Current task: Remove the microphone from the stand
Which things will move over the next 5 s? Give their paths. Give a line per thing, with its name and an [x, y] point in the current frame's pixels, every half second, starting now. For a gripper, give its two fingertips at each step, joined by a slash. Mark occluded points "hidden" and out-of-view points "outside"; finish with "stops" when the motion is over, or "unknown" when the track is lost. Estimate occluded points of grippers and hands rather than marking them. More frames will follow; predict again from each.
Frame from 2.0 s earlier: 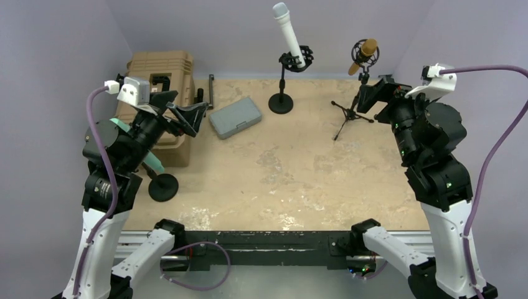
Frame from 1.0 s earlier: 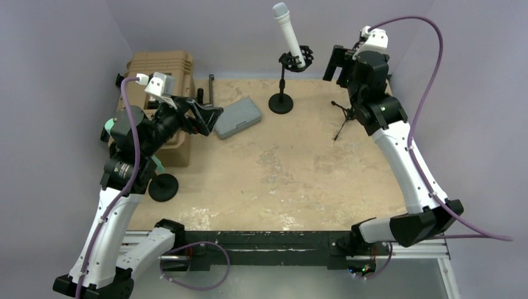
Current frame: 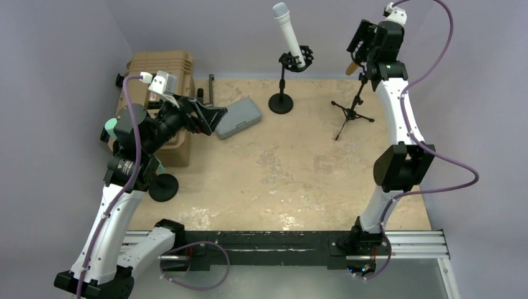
gold microphone: [361, 56] [363, 56] [364, 55] [376, 45] [391, 38] [378, 72] [327, 125] [286, 144] [280, 147] [278, 150] [278, 139]
robot's left gripper: [203, 99]/[225, 108] [204, 99]/[226, 108] [205, 100]/[227, 108] [206, 100]/[228, 108] [207, 99]/[229, 107] [211, 100]/[231, 108] [212, 101]/[233, 109] stops
robot's right gripper: [354, 41]/[376, 49] [357, 43]/[375, 49] [363, 44]/[375, 48] [372, 35]/[386, 39] [394, 15]/[410, 20] [404, 64]/[420, 70] [338, 114]/[348, 117] [305, 135]/[306, 143] [300, 140]/[299, 149] [297, 143]/[297, 152] [299, 139]/[304, 155]

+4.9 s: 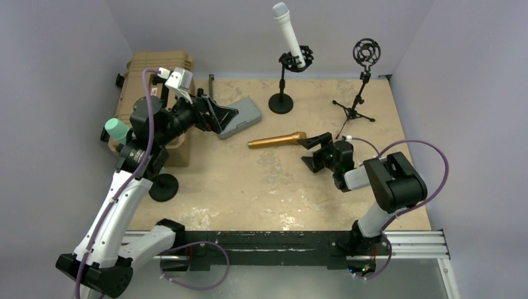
gold microphone: [278, 140] [274, 127] [273, 126] [275, 132] [278, 143] [280, 155] [278, 172] [273, 187] [264, 205] [259, 212] [265, 201]
robot's right gripper: [298, 140]/[302, 156] [309, 142]/[322, 152] [358, 102]/[377, 112] [364, 100]/[374, 109] [357, 103]/[362, 111] [360, 99]/[363, 104] [360, 100]/[361, 102] [359, 100]/[366, 108] [288, 143]/[297, 144] [237, 217]/[241, 214] [243, 214]/[248, 211]

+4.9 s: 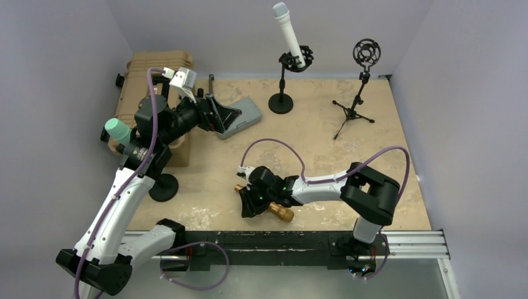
gold microphone: [265, 202] [270, 193] [271, 190] [269, 195] [264, 204] [266, 202] [269, 195] stops
robot's right gripper: [243, 215]/[247, 212] [247, 209]/[252, 205] [256, 199]/[263, 196] [250, 186]/[258, 180] [305, 116]/[320, 118] [350, 112]/[359, 121] [359, 100]/[365, 106] [358, 99]/[362, 102] [358, 99]/[361, 102] [359, 102]/[361, 103] [352, 100]/[356, 101]

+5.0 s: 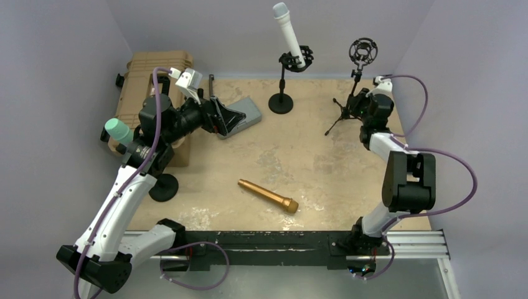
robot's right gripper: [352, 99]/[356, 100] [347, 102]/[357, 104] [351, 101]/[360, 107] [351, 101]/[355, 106] [352, 103]/[354, 106] [351, 102]/[354, 105] [353, 101]/[354, 102] [349, 101]/[352, 102] [349, 104]/[352, 104] [334, 97]/[352, 97] [348, 101]/[357, 109]

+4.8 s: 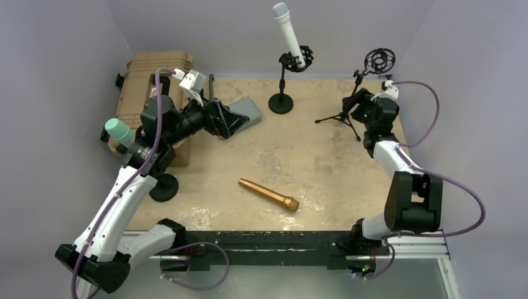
white microphone: [290, 34] [290, 34] [290, 34] [290, 34] [290, 34] [290, 34] [290, 34] [290, 34] [292, 28] [305, 21] [303, 98]
robot's left gripper: [229, 108]/[248, 117] [230, 108]/[249, 118] [230, 109]/[249, 118] [230, 109]/[249, 118] [230, 109]/[249, 118] [230, 109]/[249, 118] [230, 109]/[249, 118] [230, 109]/[249, 118] [230, 109]/[249, 118] [231, 109]/[249, 118] [245, 114]/[262, 122]
robot's right gripper: [344, 99]/[358, 105] [348, 100]/[352, 107] [348, 101]/[349, 105] [351, 101]/[351, 102] [352, 100]/[361, 107] [333, 69]/[347, 71] [301, 30]/[320, 25] [279, 35]/[295, 29] [280, 25]/[288, 23] outside [299, 90]/[302, 92]

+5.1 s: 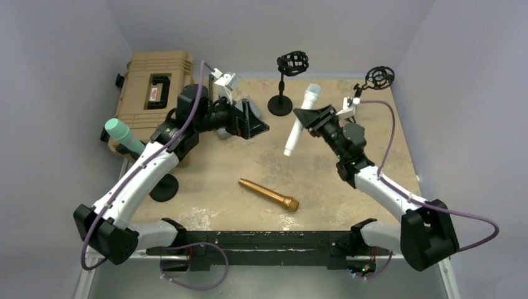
white microphone: [301, 119] [294, 132] [283, 157] [277, 171] stops
robot's left gripper: [251, 119]/[268, 127] [251, 128]/[269, 137] [229, 117]/[251, 127] [225, 121]/[248, 131] [224, 121]/[247, 132] [226, 122]/[247, 133] [223, 121]/[246, 133] [212, 119]/[237, 129] stops
robot's right gripper: [295, 109]/[298, 112] [293, 123]/[298, 127] [277, 160]/[283, 155] [269, 175]/[273, 169] [267, 175]/[270, 169] [266, 176]/[271, 166] [261, 171]/[274, 151] [288, 104]/[311, 104] [291, 55]/[305, 65] [282, 24]/[293, 27] [273, 44]/[280, 45]

